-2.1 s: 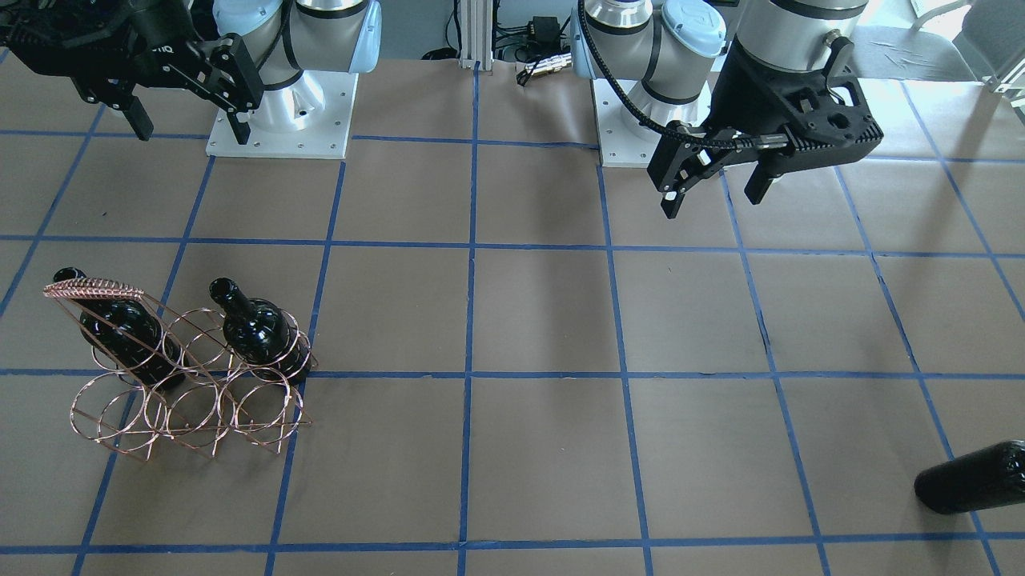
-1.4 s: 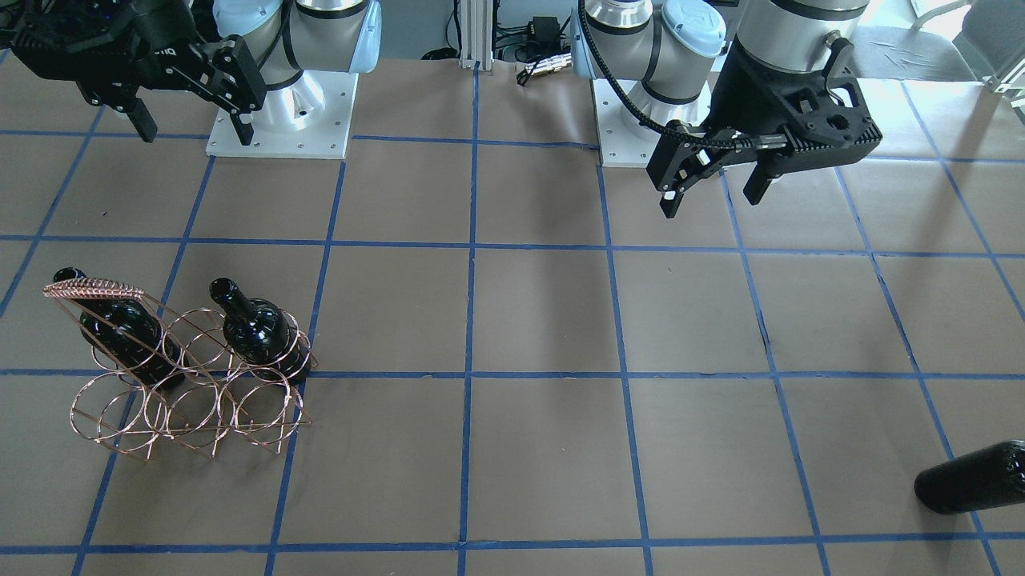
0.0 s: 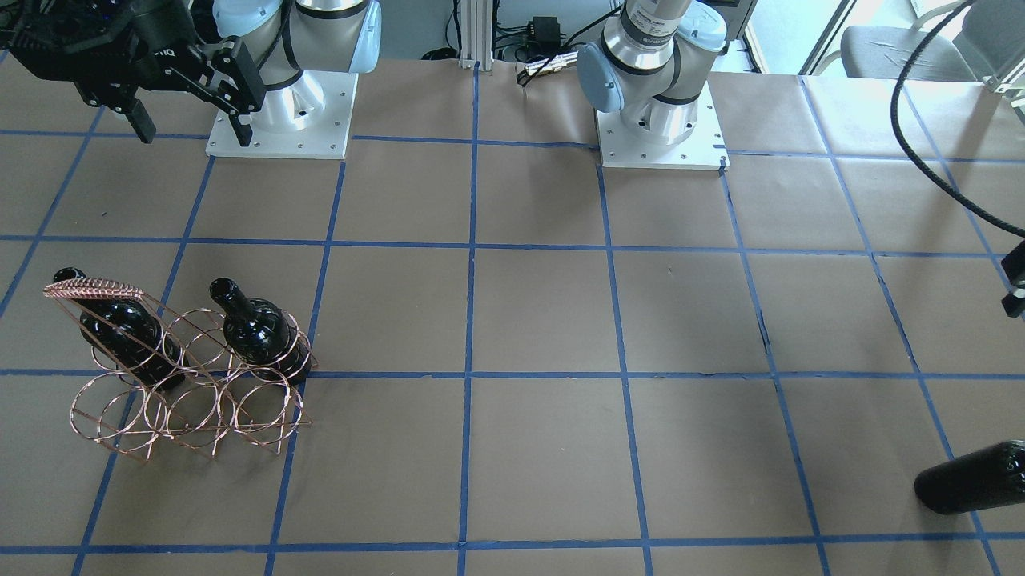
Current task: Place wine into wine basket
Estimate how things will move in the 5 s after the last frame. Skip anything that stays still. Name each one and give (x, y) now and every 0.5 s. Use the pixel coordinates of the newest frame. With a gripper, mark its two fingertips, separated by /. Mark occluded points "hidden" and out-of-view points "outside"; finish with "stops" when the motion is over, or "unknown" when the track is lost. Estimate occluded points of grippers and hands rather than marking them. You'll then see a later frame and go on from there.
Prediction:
dark wine bottle: (983, 477) (983, 477) (983, 477) (983, 477) (984, 477) (986, 478) (988, 478) (936, 410) (876, 333) (799, 282) (695, 273)
robot's left gripper: outside/(1008, 304) outside outside outside/(1015, 436) outside/(1011, 431) outside outside outside (972, 285)/(946, 281) (874, 217)/(850, 215) (727, 208)/(704, 210)

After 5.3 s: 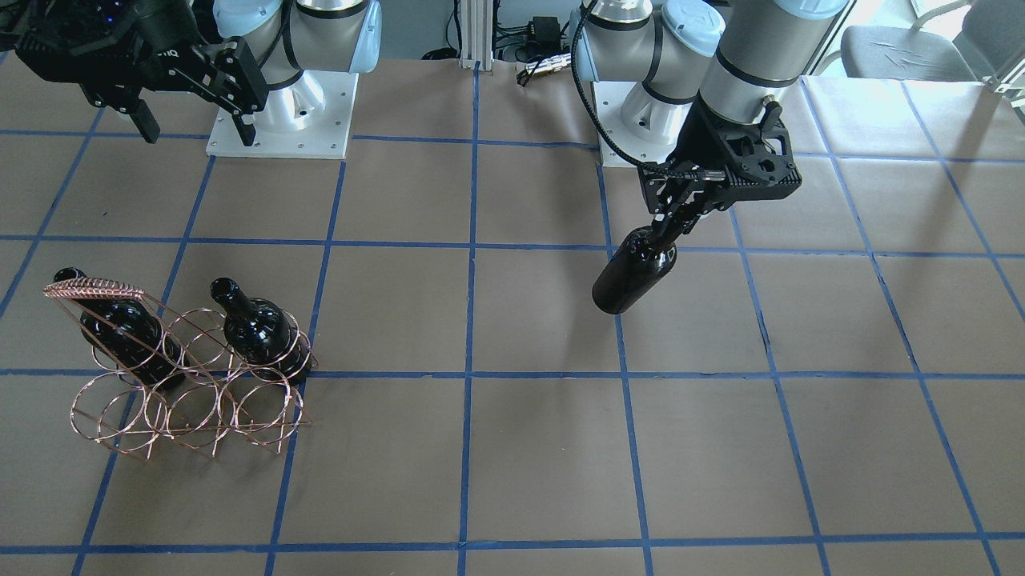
dark wine bottle: (636, 269) (633, 299) (627, 308) (620, 313) (613, 319) stops
robot's left gripper: (688, 216)/(665, 219) (678, 245)/(655, 247) (673, 261)/(650, 264) (657, 268)/(634, 271) (666, 260)/(615, 266) (706, 188)/(634, 199) (753, 126)/(679, 141) (800, 114)/(723, 125) (964, 83)/(884, 97) (1008, 68)/(931, 87) (1006, 67)/(930, 86)
robot's right gripper: (269, 142)/(186, 141) (269, 143)/(187, 141) (270, 143)/(188, 142) (270, 143)/(189, 142) (270, 143)/(189, 142) (277, 140)/(196, 138) (366, 133)/(288, 127) (534, 159)/(460, 153) (622, 200)/(553, 194) (659, 222)/(591, 219) (670, 243)/(603, 246)

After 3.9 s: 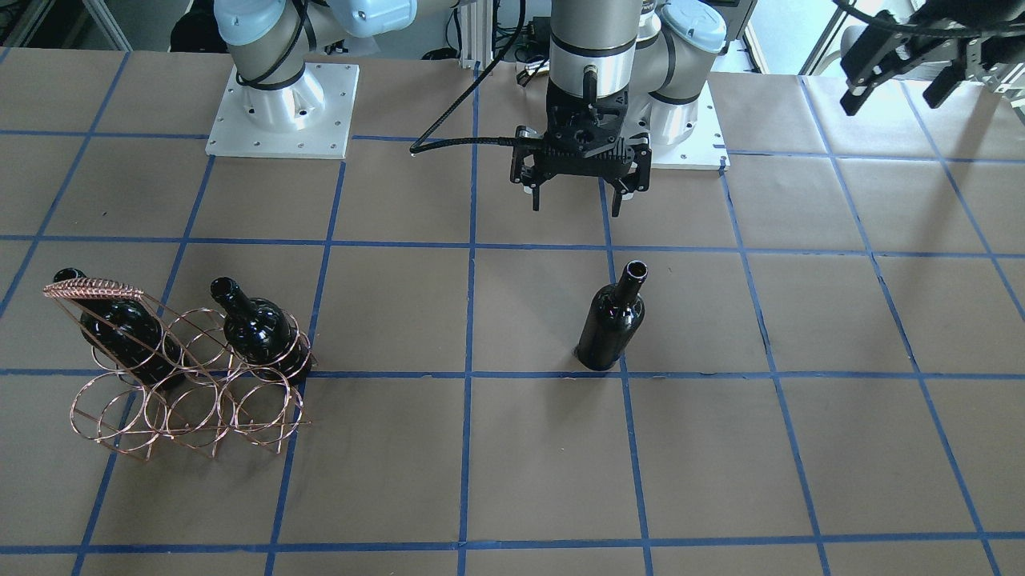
dark wine bottle: (612, 320) (612, 320) (612, 320) (612, 320) (614, 321) (617, 321) (620, 322) (620, 320) (540, 300) (431, 267) (320, 231)
robot's left gripper: (935, 91)/(854, 103) (1006, 69)/(929, 88) (1006, 68)/(930, 86) (1003, 67)/(928, 85) (1002, 67)/(926, 85) (1001, 67)/(925, 85) (1000, 66)/(924, 84) (999, 66)/(924, 84) (995, 67)/(920, 84) (947, 83)/(876, 99) (828, 100)/(760, 120)
robot's right gripper: (615, 197)/(545, 191) (652, 215)/(584, 211) (670, 239)/(602, 241) (666, 255)/(600, 259) (661, 257)/(602, 262) (648, 262)/(617, 265) (648, 265)/(623, 267) (648, 263)/(624, 265) (581, 247)/(555, 249) (400, 173)/(371, 173) (290, 118)/(257, 117)

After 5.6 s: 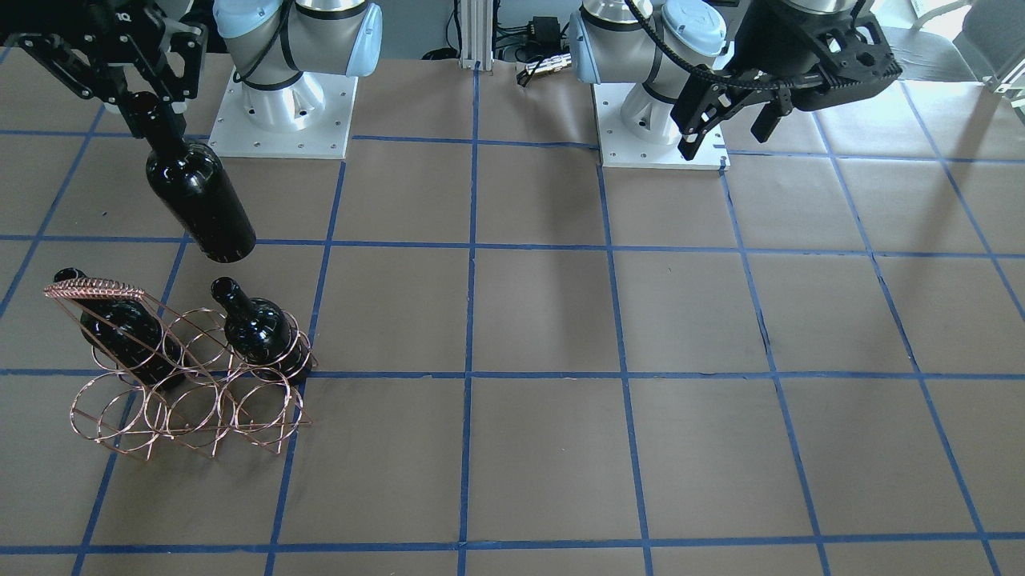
dark wine bottle: (195, 190) (172, 223) (148, 256) (141, 278) (152, 289) (162, 294) (170, 297) (178, 299) (176, 301) (173, 304) (171, 309)
robot's left gripper: (758, 130)/(690, 151) (753, 147)/(683, 167) (749, 150)/(680, 170) (746, 151)/(677, 171) (746, 152)/(677, 171) (746, 151)/(677, 170) (747, 151)/(678, 170) (759, 163)/(683, 168) (754, 166)/(678, 167) (766, 175)/(687, 174) (776, 186)/(696, 185)
robot's right gripper: (204, 139)/(173, 140) (178, 160)/(147, 163) (151, 187)/(121, 190) (136, 225)/(105, 227) (146, 233)/(117, 235) (153, 242)/(125, 244) (173, 246)/(145, 248) (172, 252)/(143, 255) (164, 250)/(135, 252) (169, 255)/(140, 259) (171, 260)/(143, 264)

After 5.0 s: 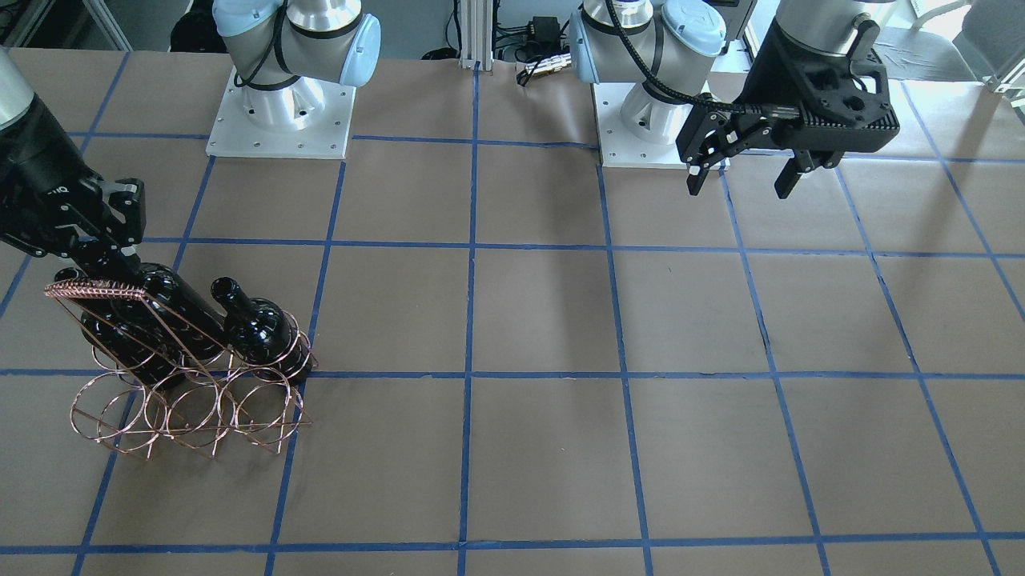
dark wine bottle: (171, 309) (177, 319) (181, 324) stops
robot's right gripper: (171, 260)/(143, 264) (181, 278)/(154, 283) (187, 291)/(161, 296) (195, 294)/(169, 298) (200, 299)/(176, 302) (200, 299)/(175, 303) (200, 292)/(142, 298) (202, 220)/(122, 222) (266, 152)/(185, 149) (293, 144)/(210, 138) (296, 157)/(209, 149)

